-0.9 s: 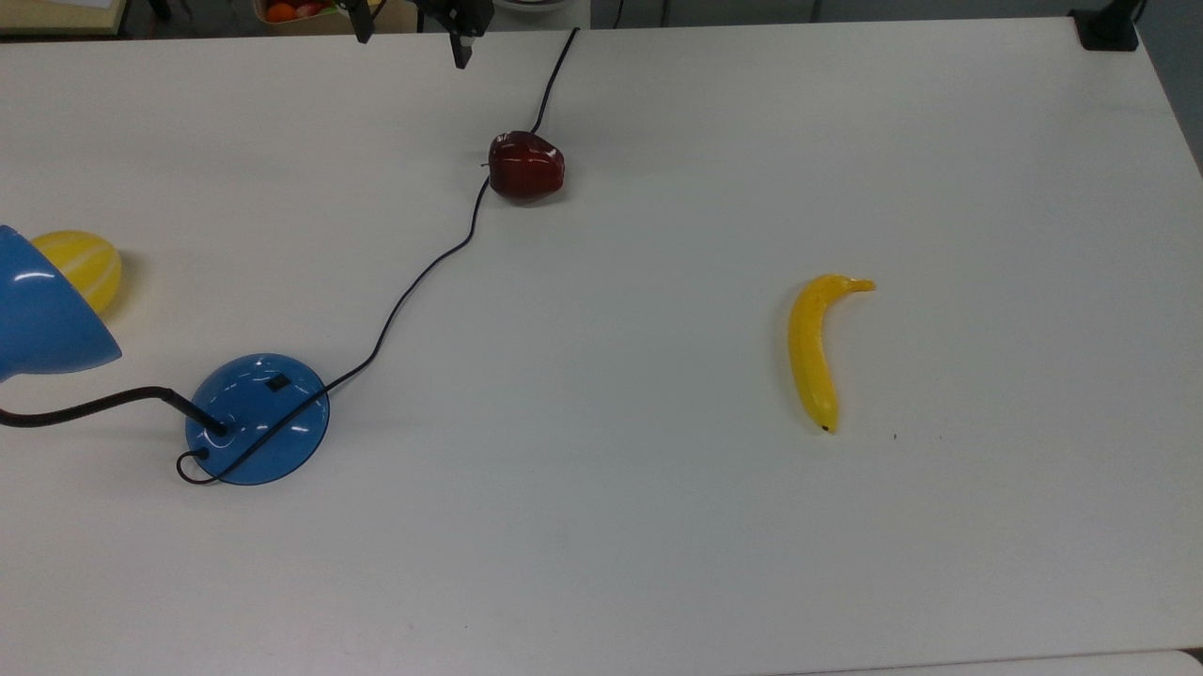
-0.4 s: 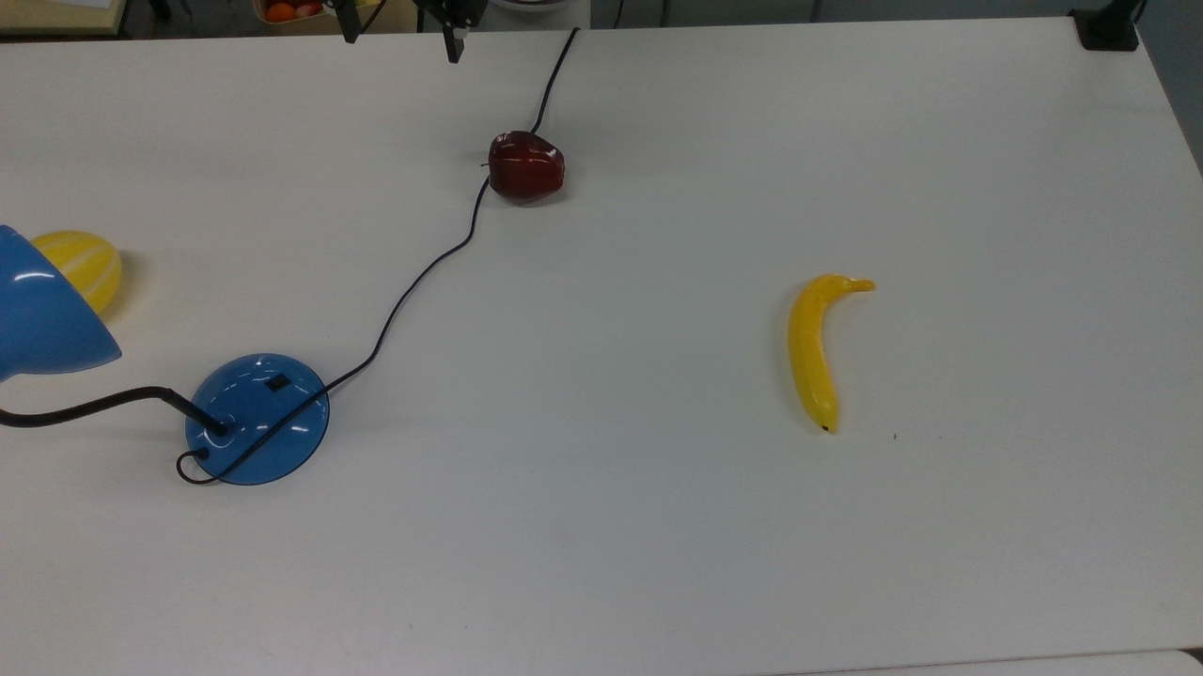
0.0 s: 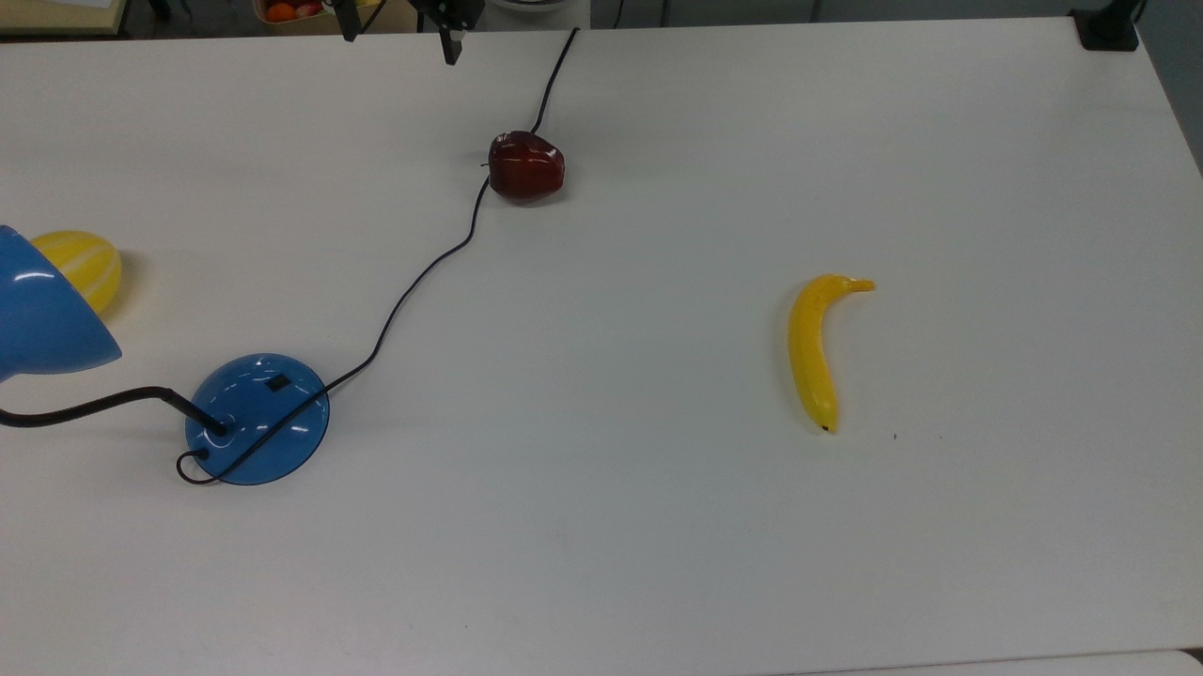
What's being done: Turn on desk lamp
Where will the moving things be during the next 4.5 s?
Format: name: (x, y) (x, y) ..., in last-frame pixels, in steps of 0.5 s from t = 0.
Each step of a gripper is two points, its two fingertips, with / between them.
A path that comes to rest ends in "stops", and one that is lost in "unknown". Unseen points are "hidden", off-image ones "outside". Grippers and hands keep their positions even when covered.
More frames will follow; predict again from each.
gripper: (358, 38)/(449, 59) (363, 93)/(410, 107) (273, 232)/(273, 232) (235, 337)/(236, 337) (262, 372)/(262, 372) (272, 379)/(272, 379) (270, 385)/(270, 386) (268, 388)/(269, 389) (264, 330)/(273, 337) (342, 175)/(386, 193)

